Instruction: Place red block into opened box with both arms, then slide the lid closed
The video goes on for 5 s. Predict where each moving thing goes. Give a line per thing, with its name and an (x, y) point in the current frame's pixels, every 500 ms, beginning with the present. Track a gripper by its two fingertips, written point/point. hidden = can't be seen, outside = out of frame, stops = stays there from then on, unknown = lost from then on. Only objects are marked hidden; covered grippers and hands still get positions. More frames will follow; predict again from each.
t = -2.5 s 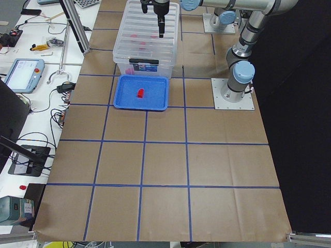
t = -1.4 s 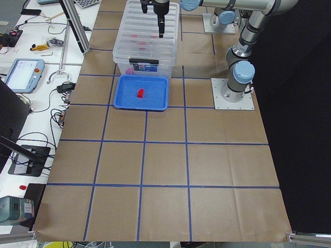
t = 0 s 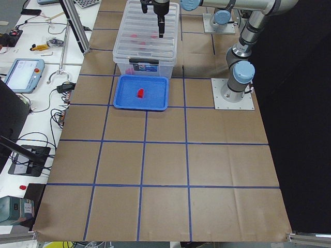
clear plastic box lid: (148, 30) (148, 29) (149, 28) (149, 27) (149, 24) (150, 21) (150, 19) (150, 16) (151, 14) (151, 13) (151, 12)
robot's left gripper: (161, 38)/(160, 27) (161, 38)/(160, 27) (161, 38)/(160, 27) (161, 38)/(160, 27) (161, 38)/(160, 27) (161, 38)/(160, 27) (160, 39)/(162, 28) (155, 41)/(166, 34) (149, 43)/(164, 40) (145, 50)/(160, 48) (137, 68)/(153, 67)
robot's right gripper: (158, 2)/outside (161, 6)/outside (160, 5)/outside (159, 3)/outside (159, 1)/outside outside outside outside outside outside outside

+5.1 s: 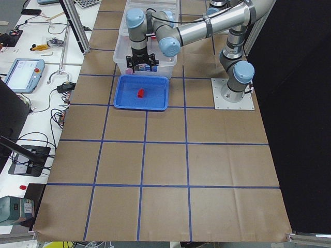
red block: (140, 93) (140, 93) (140, 93) (140, 93) (140, 93) (141, 89) (141, 81) (143, 70) (145, 56) (147, 50) (148, 52)
robot's left gripper: (135, 72)/(151, 70) (129, 81)/(144, 81) (130, 87)/(143, 87) (132, 91)/(145, 91) (135, 93)/(147, 93) (138, 94)/(144, 94) (138, 85)/(144, 85) (143, 73)/(149, 72) (144, 57)/(149, 57) (145, 50)/(150, 49) (147, 56)/(152, 55)

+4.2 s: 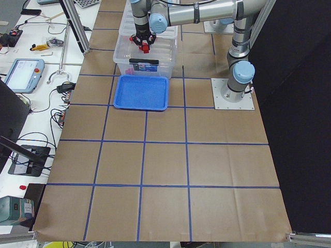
robot's left gripper: (144, 50)/(149, 50) (146, 52)/(151, 51) (148, 60)/(153, 59) (148, 65)/(153, 64) (148, 66)/(153, 66) (144, 62)/(156, 60) (149, 46)/(162, 43) (153, 36)/(167, 31) (153, 35)/(166, 28) (151, 34)/(159, 25) (154, 34)/(156, 24)

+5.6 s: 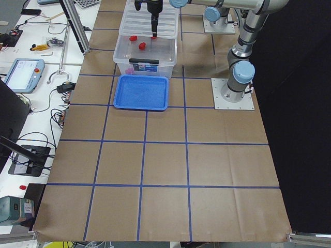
clear plastic box lid: (151, 11) (151, 11) (151, 11) (151, 12) (150, 13) (150, 14) (150, 16) (149, 18) (149, 20) (149, 22) (149, 23)

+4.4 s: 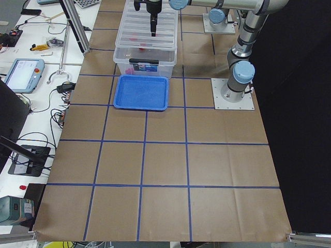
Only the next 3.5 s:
clear plastic box lid: (149, 22) (149, 23) (149, 25) (149, 26) (148, 28) stops
robot's right gripper: outside outside outside (162, 1)/outside (162, 3)/outside (162, 4)/outside (160, 1)/outside outside

